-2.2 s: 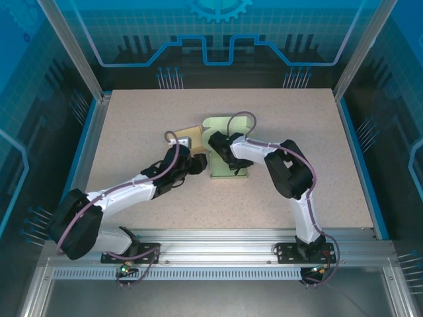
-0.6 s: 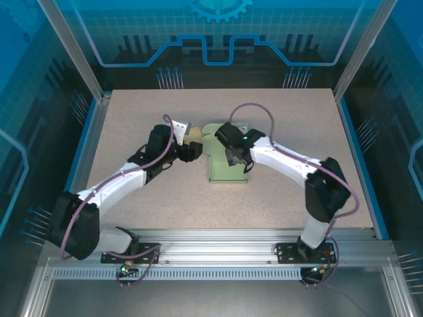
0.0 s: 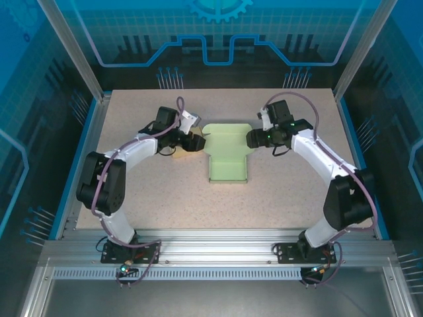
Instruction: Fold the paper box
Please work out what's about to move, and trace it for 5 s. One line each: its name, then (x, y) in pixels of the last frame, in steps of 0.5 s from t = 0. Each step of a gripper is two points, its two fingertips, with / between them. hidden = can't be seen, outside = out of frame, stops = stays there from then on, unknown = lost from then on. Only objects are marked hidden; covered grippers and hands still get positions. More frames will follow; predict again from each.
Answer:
green paper box: (228, 153) (228, 153) (228, 153) (228, 153) (229, 151) (233, 137) (234, 133) (233, 136) (231, 139) (233, 141) (233, 148)
robot's left gripper: (198, 139)/(206, 143) (204, 140)/(210, 144) (200, 137)/(209, 142) (203, 134)/(209, 139) (210, 138)/(211, 139) (215, 125)/(215, 125) (217, 123)/(218, 123) (216, 128)/(216, 128) (214, 130)/(214, 130) (213, 135)/(214, 135) (216, 145)/(216, 145)
robot's right gripper: (250, 141)/(267, 139) (243, 141)/(256, 138) (245, 140)/(257, 136) (245, 140)/(253, 138) (249, 139)/(250, 138) (252, 125)/(252, 125) (253, 121)/(253, 121) (249, 126)/(250, 126) (247, 130)/(248, 130) (246, 130)/(246, 130) (248, 140)/(249, 140)

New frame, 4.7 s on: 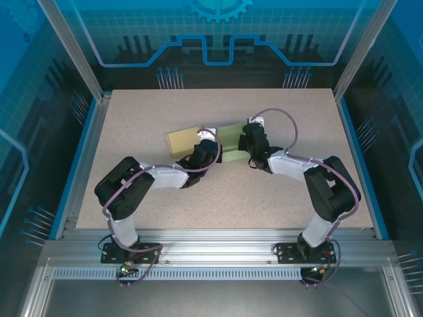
green paper box: (233, 143) (232, 151) (231, 159) (231, 160) (234, 161) (237, 162) (238, 162) (238, 163) (236, 164) (230, 169) (231, 171)
robot's left gripper: (216, 143)/(216, 143) (215, 149)/(217, 149) (214, 169)/(222, 170) (202, 178)/(215, 182) (198, 139)/(213, 143) (228, 142)/(238, 146) (233, 155)/(241, 158) (231, 162)/(239, 164) (223, 158)/(235, 162) (196, 149)/(213, 149) (199, 162)/(209, 163)
robot's right gripper: (247, 135)/(247, 135) (249, 146)/(249, 146) (246, 159)/(246, 159) (245, 164)/(246, 164) (244, 166)/(256, 165) (247, 167)/(268, 165) (257, 150)/(283, 149) (248, 152)/(267, 154) (242, 161)/(257, 163) (236, 167)/(252, 169) (238, 167)/(255, 170)

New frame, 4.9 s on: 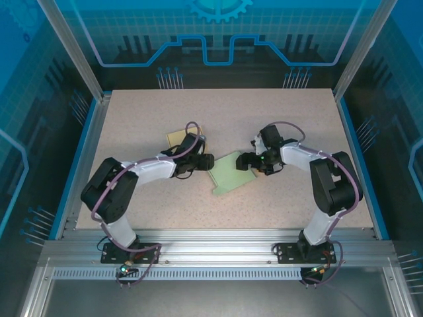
robot's left gripper: (200, 161)/(210, 161) (200, 162)/(205, 162) (199, 162)/(206, 162) (198, 154)/(214, 159) (223, 173)/(230, 197) (219, 173)/(223, 185) (219, 168)/(222, 177) stops
robot's right gripper: (238, 168)/(256, 170) (238, 163)/(252, 169) (233, 159)/(240, 165) (236, 163)/(240, 168) (237, 165)/(241, 170) (237, 164)/(242, 170) (247, 152)/(257, 161) (256, 155)/(268, 155) (246, 163)/(255, 160) (244, 157)/(245, 157) (244, 158)/(245, 158)

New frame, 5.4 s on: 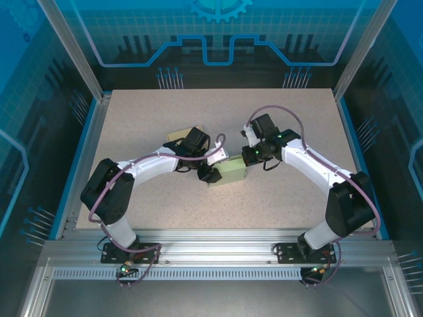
green paper box: (227, 171) (227, 172) (226, 172) (225, 172) (225, 172) (224, 172) (224, 169) (224, 166) stops
robot's left gripper: (215, 165)/(220, 177) (205, 152)/(213, 164) (199, 163)/(207, 169) (199, 169)/(205, 172) (200, 166)/(202, 167) (202, 167)/(203, 167) (205, 163)/(206, 163) (209, 158)/(209, 158) (209, 156)/(209, 156) (206, 158)/(206, 158) (208, 161)/(208, 161)

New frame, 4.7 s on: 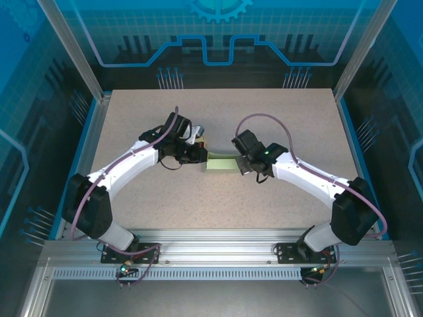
green paper box: (223, 162) (224, 165) (222, 165) (221, 164) (221, 163) (222, 163) (226, 161) (227, 162) (227, 164) (228, 159) (229, 152)
robot's left gripper: (207, 159)/(207, 159) (207, 163)/(207, 163) (205, 166)/(206, 166) (193, 155)/(208, 154) (196, 157)/(209, 156) (202, 157)/(210, 156) (207, 155)/(212, 155) (207, 156)/(211, 155) (202, 171)/(208, 170) (205, 178)/(213, 178) (221, 165)/(228, 166)
robot's right gripper: (248, 160)/(248, 159) (247, 159)/(247, 159) (245, 159)/(245, 158) (243, 158)/(243, 158) (242, 157)/(243, 157) (240, 161)/(250, 158) (239, 150)/(254, 148) (240, 154)/(247, 154) (243, 166)/(249, 166) (246, 176)/(258, 176) (242, 158)/(252, 159)

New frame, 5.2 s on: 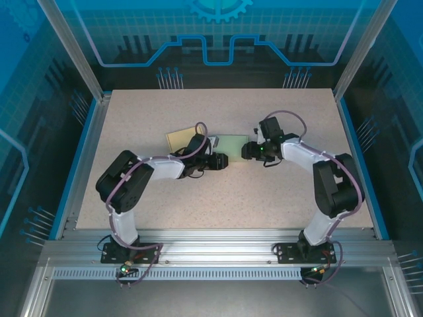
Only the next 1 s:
robot's left gripper: (218, 161)/(227, 161) (163, 143)/(185, 146) (137, 145)/(160, 146)
robot's right gripper: (245, 154)/(257, 156) (272, 143)/(297, 144) (279, 147)/(303, 146)

